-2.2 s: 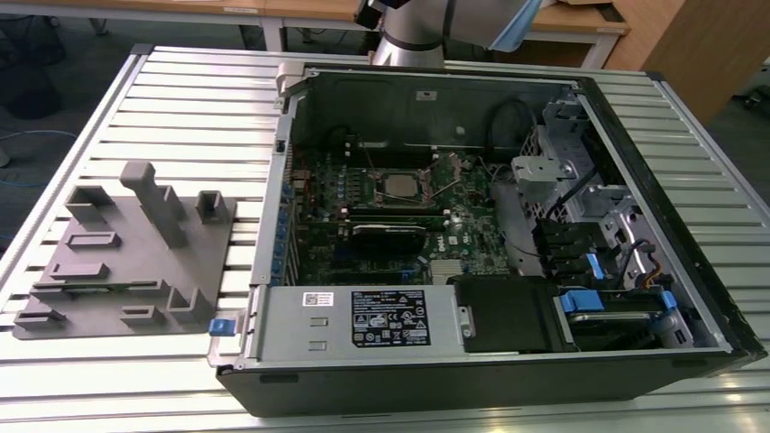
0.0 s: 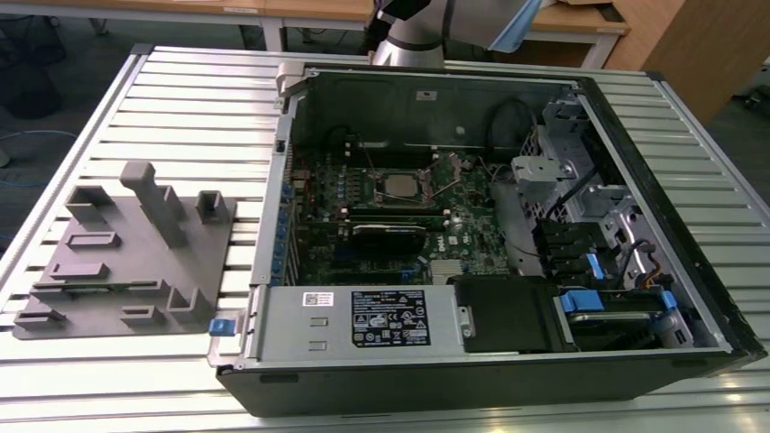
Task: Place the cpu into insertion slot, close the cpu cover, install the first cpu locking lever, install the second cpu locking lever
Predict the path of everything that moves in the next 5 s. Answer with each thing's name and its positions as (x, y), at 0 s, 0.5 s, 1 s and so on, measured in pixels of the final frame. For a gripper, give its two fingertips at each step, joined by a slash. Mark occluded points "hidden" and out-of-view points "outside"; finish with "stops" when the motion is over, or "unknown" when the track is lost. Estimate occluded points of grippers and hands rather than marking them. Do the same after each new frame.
gripper: (377, 57)/(377, 57) (379, 61)/(379, 60) (381, 63)/(381, 63) (381, 63)/(381, 63) (381, 63)/(381, 63) (381, 66)/(381, 66) (382, 70)/(382, 70) (382, 71)/(382, 71) (382, 71)/(382, 71) (381, 74)/(381, 74) (381, 79)/(381, 79)

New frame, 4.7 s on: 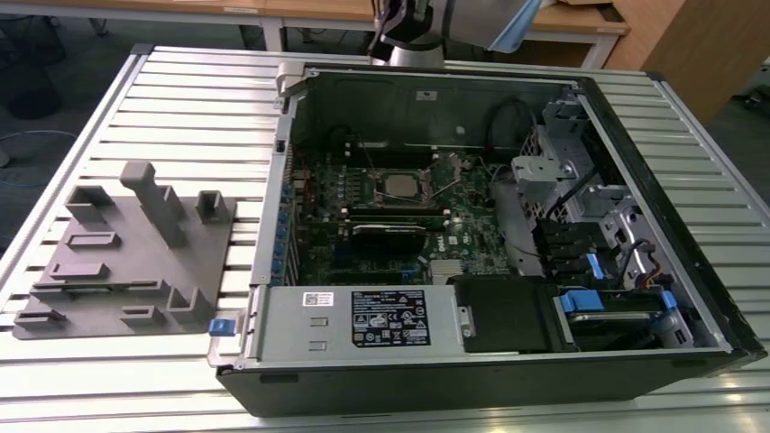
gripper: (381, 76)/(381, 76) (381, 81)/(381, 81) (381, 83)/(381, 82) (381, 83)/(381, 82) (381, 83)/(381, 83) (381, 87)/(381, 87) (380, 90)/(380, 90) (380, 92)/(380, 91) (380, 92)/(380, 92) (380, 93)/(380, 93) (380, 98)/(380, 98)

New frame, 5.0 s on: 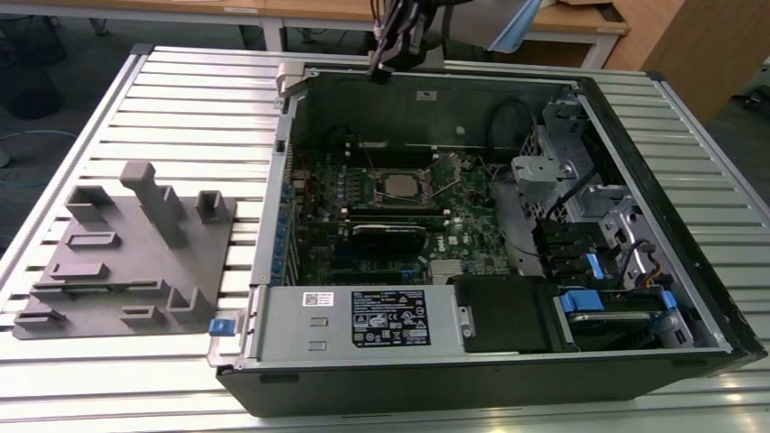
gripper: (380, 98)/(380, 98) (380, 104)/(380, 104) (380, 108)/(380, 108) (382, 112)/(382, 111) (385, 115)/(385, 114) (387, 116)/(387, 116) (387, 116)/(387, 116) (389, 118)/(389, 117) (394, 120)/(394, 119) stops

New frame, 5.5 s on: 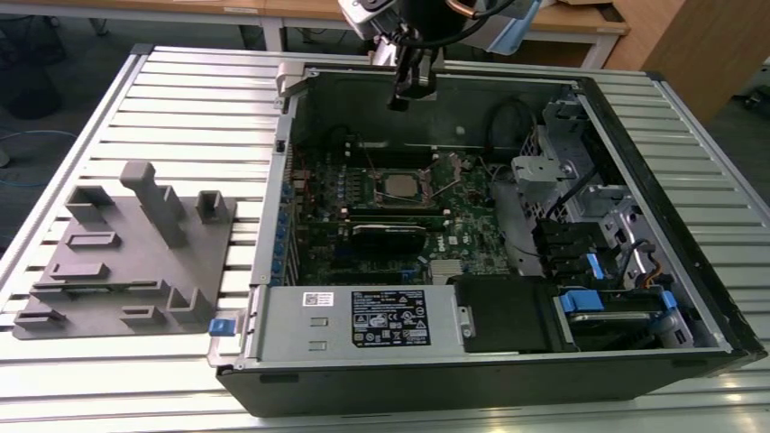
gripper: (399, 122)/(399, 121) (401, 123)/(401, 122) (401, 123)/(401, 123) (401, 123)/(401, 123) (403, 125)/(403, 125) (405, 128)/(405, 128) (406, 131)/(406, 131) (407, 134)/(407, 133) (408, 136)/(408, 136) stops

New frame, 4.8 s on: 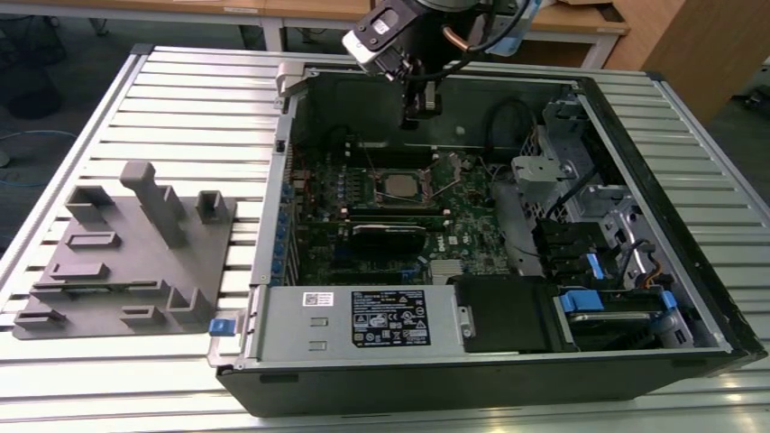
gripper: (410, 139)/(410, 138) (411, 143)/(411, 142) (410, 145)/(410, 144) (411, 148)/(410, 147) (410, 149)/(410, 149) (410, 149)/(410, 149) (412, 150)/(412, 150) (423, 150)/(423, 150) (436, 151)/(436, 150) (445, 151)/(445, 151) (454, 151)/(454, 151)

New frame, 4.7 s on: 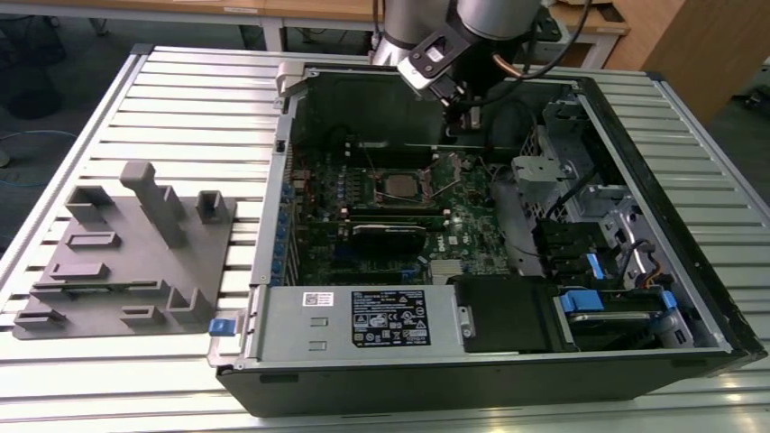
gripper: (448, 151)/(448, 151) (459, 151)/(459, 151) (468, 151)/(468, 151) (471, 151)/(471, 151) (472, 152)/(472, 152) (474, 155)/(474, 155) (475, 161)/(475, 160) (475, 163)/(474, 163) (474, 165)/(474, 165) stops

